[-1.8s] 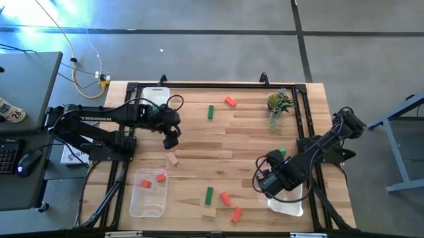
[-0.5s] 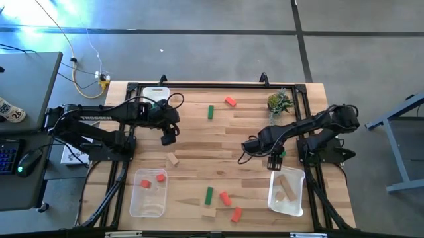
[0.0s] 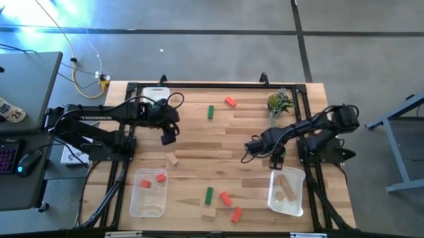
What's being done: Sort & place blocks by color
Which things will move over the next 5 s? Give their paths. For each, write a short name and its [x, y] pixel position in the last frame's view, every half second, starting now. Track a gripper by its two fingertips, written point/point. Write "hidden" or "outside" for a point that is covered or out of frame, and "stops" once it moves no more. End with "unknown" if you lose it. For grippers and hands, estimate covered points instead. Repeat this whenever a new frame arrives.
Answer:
short green block: [282, 153] [280, 155] [271, 155] hidden [220, 123] [210, 114] [207, 107] [206, 104] [206, 102] stops
robot's left gripper: [176, 118]/[178, 127] [178, 116]/[180, 125] [184, 113]/[185, 123] [186, 116]/[188, 125] [197, 117]/[198, 127] [200, 111]/[201, 122] [204, 111]/[206, 120] [204, 102]/[206, 110] [207, 103]/[209, 111] [210, 104]/[211, 110] [210, 103]/[210, 107]
robot's right gripper: [280, 159]/[281, 149] [277, 159]/[279, 154] [266, 156]/[269, 153] [236, 144]/[239, 140] [216, 129]/[218, 126] [205, 116]/[208, 114] [201, 108]/[203, 104] [200, 107]/[203, 104] [200, 105]/[203, 102] stops

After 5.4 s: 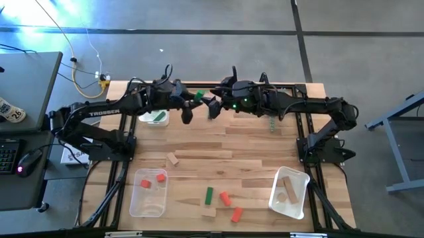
short green block: [199, 97] [175, 97] hidden hidden hidden [148, 116] stops
long red block: hidden [231, 101] [231, 101] [231, 101] [231, 101] [231, 101] [231, 101] hidden hidden [209, 110] [200, 115]
robot's left gripper: [201, 98]/[202, 102] [173, 101]/[176, 104] [154, 108]/[158, 111] [151, 110]/[156, 113] [152, 112]/[157, 115] [152, 113]/[160, 116] [159, 103]/[166, 106] [164, 94]/[171, 98] [172, 96]/[177, 102] [182, 96]/[187, 100] [186, 103]/[190, 107]
robot's right gripper: [201, 98]/[209, 92] [207, 90]/[216, 83] [218, 80]/[227, 73] [221, 87]/[229, 81] [221, 96]/[229, 90] [226, 100]/[234, 94] [228, 106]/[235, 99] [230, 107]/[234, 105] [227, 108]/[230, 106] [210, 118]/[212, 116] [198, 123]/[201, 120]

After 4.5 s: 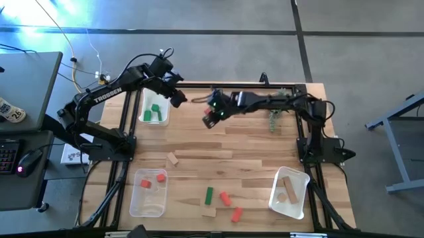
long red block: [209, 110] [200, 115] [195, 118] hidden hidden hidden hidden hidden hidden [154, 185] [159, 188]
robot's left gripper: [182, 96]/[187, 100] [186, 103]/[190, 107] [189, 112]/[193, 115] [190, 116]/[194, 119] [192, 116]/[194, 117] [192, 119]/[193, 120] [171, 138]/[172, 139] [150, 160]/[150, 161] [146, 181]/[147, 182] [147, 183]/[148, 186] [148, 181]/[149, 186]
robot's right gripper: [210, 118]/[212, 116] [198, 123]/[201, 120] [197, 123]/[199, 119] [194, 122]/[196, 118] [193, 121]/[195, 117] [192, 125]/[196, 117] [194, 131]/[198, 121] [195, 129]/[199, 119] stops

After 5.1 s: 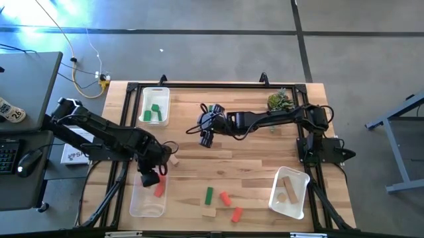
clear plastic container: [149, 193] [149, 193] [149, 193] [149, 193] [149, 193] [149, 193] [149, 193] [149, 193] [150, 193] [150, 194] [157, 198]
small red block: hidden [146, 184] [146, 184] [146, 184] [146, 184] [146, 184] [146, 184] [145, 184] [148, 182] [153, 180] [154, 182]
robot's left gripper: [148, 180]/[150, 185] [165, 163]/[164, 169] [174, 141]/[171, 148] [177, 141]/[173, 147] [173, 146]/[169, 151] [173, 155]/[168, 160] [174, 157]/[168, 163] [177, 155]/[170, 162] [175, 156]/[171, 161] stops
robot's right gripper: [198, 129]/[202, 120] [198, 126]/[203, 117] [198, 126]/[204, 118] [198, 126]/[204, 118] [205, 126]/[211, 119] [206, 127]/[212, 119] [206, 128]/[213, 120] [208, 129]/[215, 121] stops

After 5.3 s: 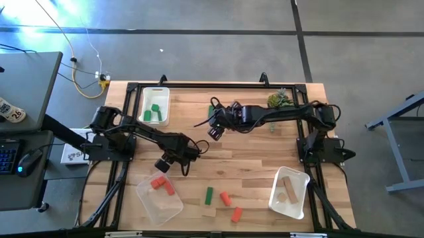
short wooden block: hidden hidden [189, 127] [189, 117] [190, 113] [191, 113] [193, 111] [194, 109] hidden hidden hidden
robot's left gripper: [174, 153]/[171, 156] [180, 145]/[178, 149] [194, 125]/[193, 130] [195, 112]/[195, 117] [194, 110]/[193, 115] [194, 110]/[193, 115] [196, 110]/[196, 115] [197, 106]/[197, 113] [196, 106]/[196, 116] [195, 109]/[195, 120] [195, 110]/[195, 120]
robot's right gripper: [214, 122]/[221, 115] [214, 125]/[220, 117] [207, 130]/[211, 121] [199, 130]/[201, 120] [192, 125]/[192, 113] [191, 124]/[191, 113] [190, 119]/[190, 111] [190, 117]/[190, 112] [199, 125]/[201, 121] [219, 145]/[222, 142] [249, 160]/[253, 157]

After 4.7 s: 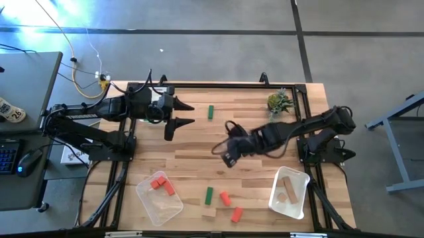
long red block: [169, 188] [169, 188] [169, 188] [169, 188] [169, 188] hidden hidden hidden hidden hidden [156, 191]
clear plastic container: [160, 198] [160, 198] [160, 198] [160, 198] [160, 198] [160, 198] [160, 198] [155, 198] [146, 197] [142, 196] [142, 196]
robot's left gripper: [195, 110]/[195, 120] [195, 109]/[195, 120] [193, 114]/[194, 122] [197, 128]/[200, 136] [205, 149]/[209, 157] [203, 173]/[206, 181] [195, 190]/[197, 199] [185, 200]/[187, 208] [171, 204]/[172, 213] [168, 208]/[170, 217] [186, 188]/[188, 197]
robot's right gripper: [228, 151]/[232, 148] [261, 167]/[265, 164] [281, 182]/[284, 178] [287, 195]/[290, 191] [287, 198]/[292, 193] [284, 196]/[290, 190] [279, 192]/[286, 186] [277, 190]/[283, 184] [276, 189]/[282, 183] [274, 187]/[280, 181] [279, 193]/[286, 187]

